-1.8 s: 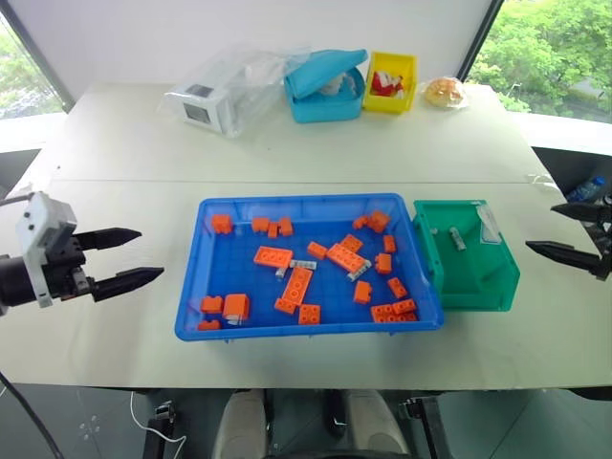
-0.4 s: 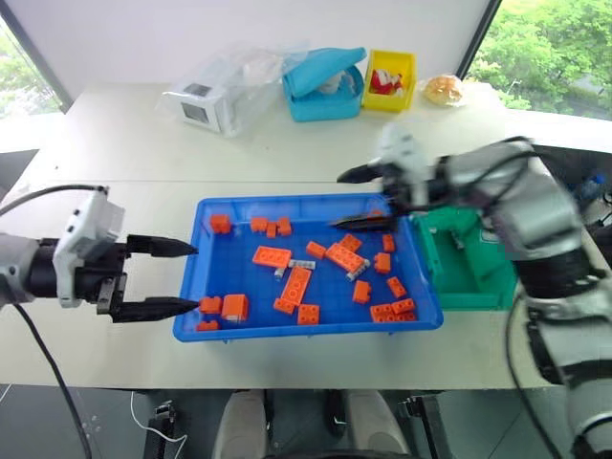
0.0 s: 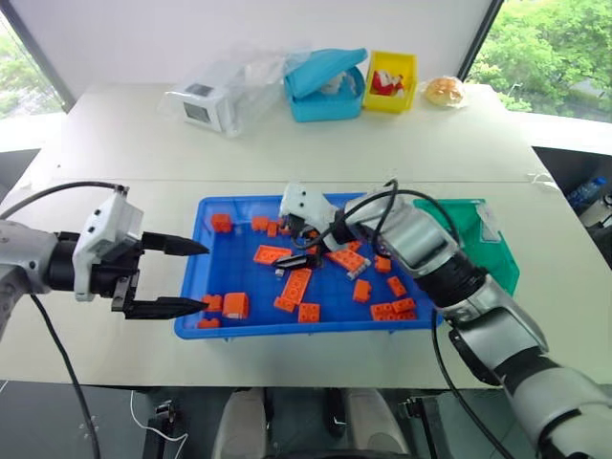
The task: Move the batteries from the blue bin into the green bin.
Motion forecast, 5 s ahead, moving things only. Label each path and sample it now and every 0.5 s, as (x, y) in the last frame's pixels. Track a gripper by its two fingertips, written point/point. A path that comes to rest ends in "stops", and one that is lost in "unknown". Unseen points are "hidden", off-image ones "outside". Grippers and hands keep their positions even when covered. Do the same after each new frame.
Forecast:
grey battery: (281, 270) (281, 270) (281, 270) (279, 267) (278, 266) (308, 262) (384, 251) (442, 253) (450, 282) hidden (452, 287)
grey battery: (303, 264) (303, 264) (303, 264) (303, 264) (303, 264) (303, 264) (303, 264) (303, 264) (303, 264) (304, 264) (312, 242)
long orange brick: (274, 255) (269, 251) (246, 254) (226, 267) stops
left gripper: (209, 251)/(209, 305) (212, 240)/(213, 294) (215, 234)/(217, 287) (217, 235)/(220, 287) (220, 231)/(221, 283) (225, 228)/(225, 279) (234, 230)/(235, 280) (243, 231)/(243, 280) (245, 230)/(246, 279) (240, 227)/(243, 277) (240, 223)/(244, 272)
right gripper: (280, 229)/(271, 264) (280, 235)/(274, 260) (261, 246)/(256, 265) (258, 244)/(252, 266) (276, 246)/(266, 267) (314, 250)/(299, 269) (396, 230)/(373, 252) (457, 206)/(427, 232) (338, 225)/(327, 254) (303, 248)/(298, 267) (304, 236)/(299, 247)

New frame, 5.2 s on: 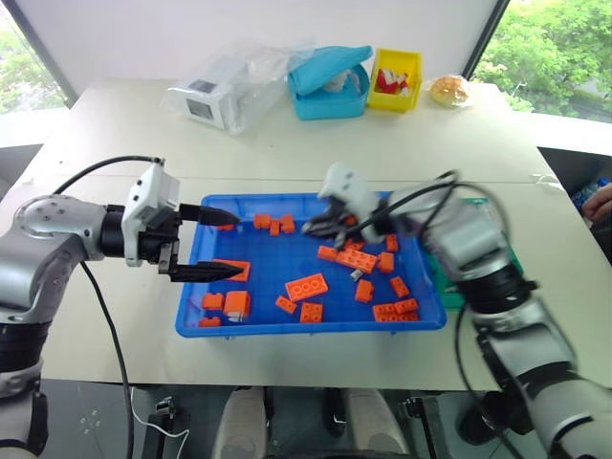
grey battery: (317, 228) (443, 249) (463, 264) hidden hidden hidden hidden hidden (470, 268) stops
long orange brick: (353, 258) (353, 258) (353, 258) (351, 258) (346, 261) (295, 240) (307, 241) (277, 241) (273, 251) stops
small orange brick: (324, 252) (324, 252) (324, 252) (324, 252) (319, 252) (317, 251) (317, 251) (311, 250) stops
left gripper: (241, 221)/(245, 270) (259, 222)/(261, 272) (263, 222)/(264, 271) (259, 221)/(261, 270) (259, 222)/(262, 271) (260, 214)/(264, 262) (261, 213)/(265, 261) (261, 212)/(265, 260) (260, 212)/(264, 261) stops
right gripper: (306, 223)/(301, 231) (443, 216)/(428, 233) (385, 223)/(368, 253) (355, 248)/(340, 277) (352, 251)/(344, 272) (306, 231)/(295, 252) (318, 230)/(308, 252) (288, 229)/(278, 256) (364, 239)/(350, 271) (373, 251)/(361, 273) (382, 238)/(367, 260)

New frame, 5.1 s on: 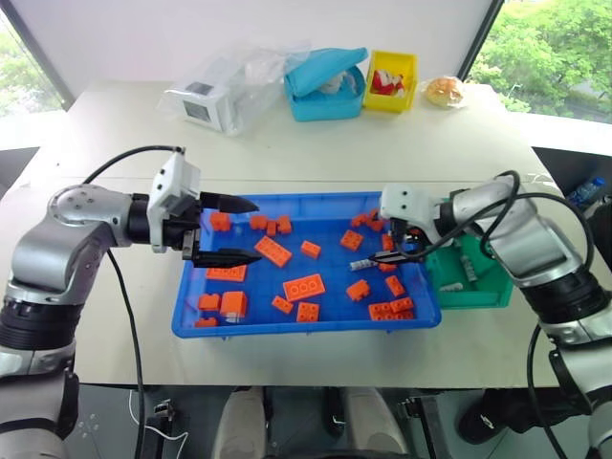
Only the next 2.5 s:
grey battery: (363, 265) (364, 264) (367, 263) (399, 245) (438, 221) (442, 234)
left gripper: (259, 208)/(263, 257) (260, 207)/(263, 255) (260, 205)/(263, 253) (261, 206)/(263, 255) (261, 208)/(264, 256) (228, 193)/(232, 240)
right gripper: (384, 235)/(368, 257) (380, 247)/(368, 266) (366, 256)/(362, 268) (398, 238)/(393, 248) (438, 213)/(431, 224) (512, 196)/(497, 234)

